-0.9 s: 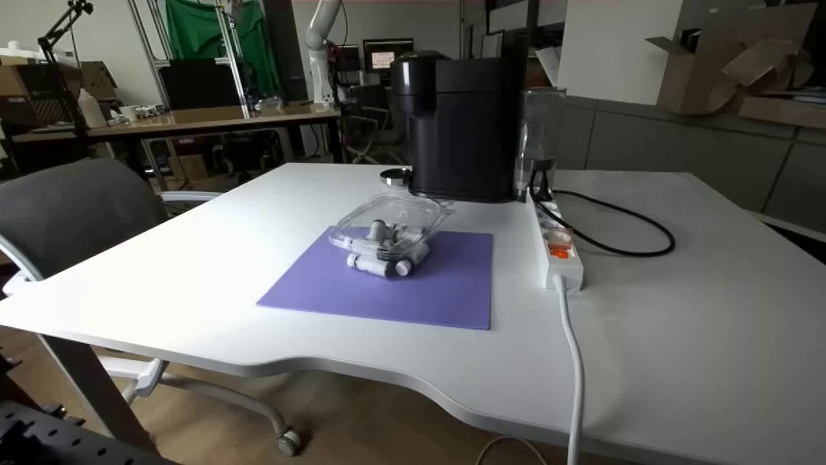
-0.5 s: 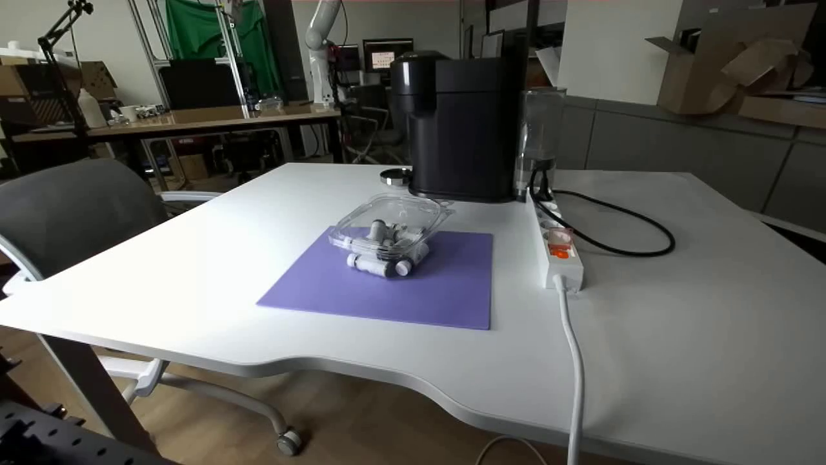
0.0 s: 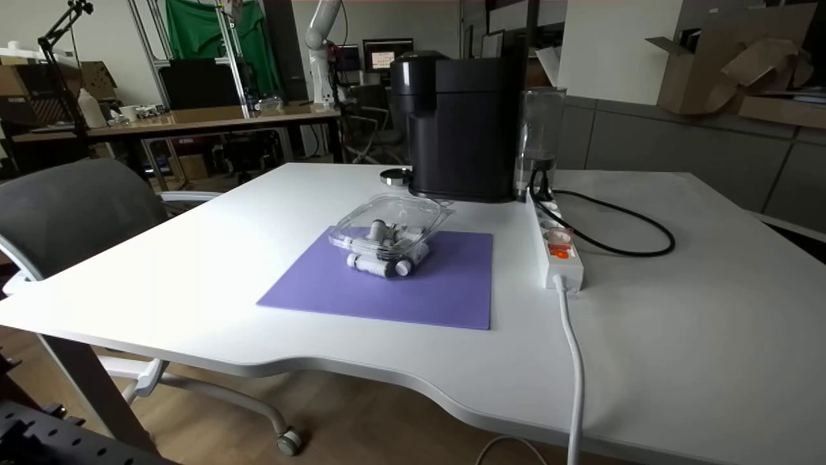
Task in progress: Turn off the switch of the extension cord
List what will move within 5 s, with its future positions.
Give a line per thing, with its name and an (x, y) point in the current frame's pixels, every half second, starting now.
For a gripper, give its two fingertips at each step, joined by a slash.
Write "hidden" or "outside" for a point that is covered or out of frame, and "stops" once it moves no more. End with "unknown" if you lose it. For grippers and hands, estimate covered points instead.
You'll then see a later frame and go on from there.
gripper: outside outside (504, 57)/(418, 71) (551, 87)/(464, 99) (572, 104)/(488, 118) (587, 162)/(548, 168) (585, 190)/(584, 190) (583, 208)/(583, 208) (564, 219)/(563, 219) (555, 237)/(555, 237) (562, 244)/(561, 244)

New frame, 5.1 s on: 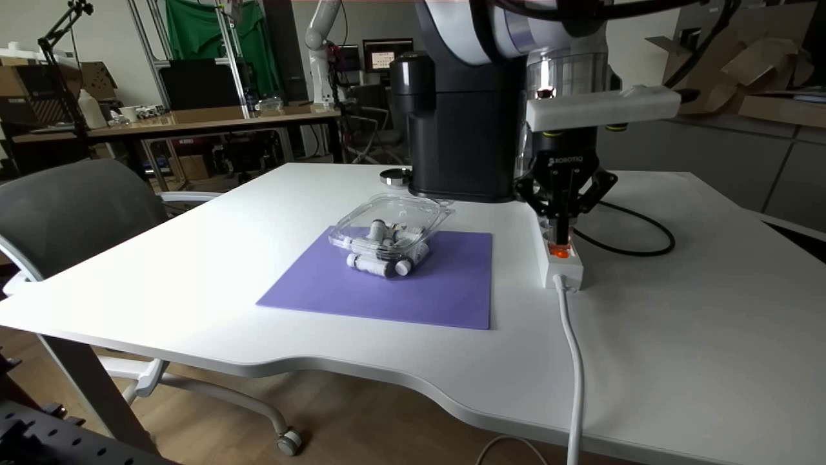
white power strip with orange switch: (556, 245) (556, 245) (556, 245) (555, 245) (556, 245) (556, 245) (553, 245) (549, 245) (544, 246) (530, 247) (516, 248)
gripper: (563, 244)/(562, 244) (567, 249)/(567, 249) (566, 253)/(566, 253) (564, 252)/(564, 252) (565, 252)/(565, 252) (564, 252)/(564, 252) (563, 252)/(563, 252) (560, 252)/(560, 252) (546, 251)/(546, 251) (497, 253)/(497, 253) (472, 251)/(471, 251)

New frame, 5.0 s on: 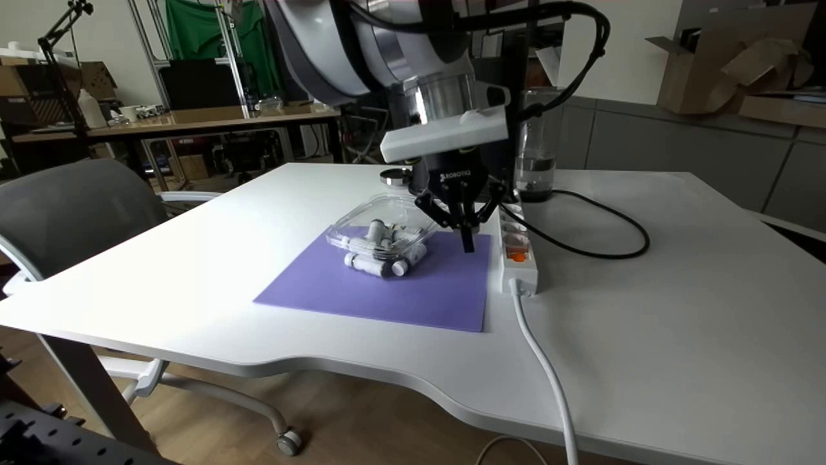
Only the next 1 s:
gripper: (472, 251)/(471, 251) (483, 214)/(477, 214) (504, 157)/(459, 165)

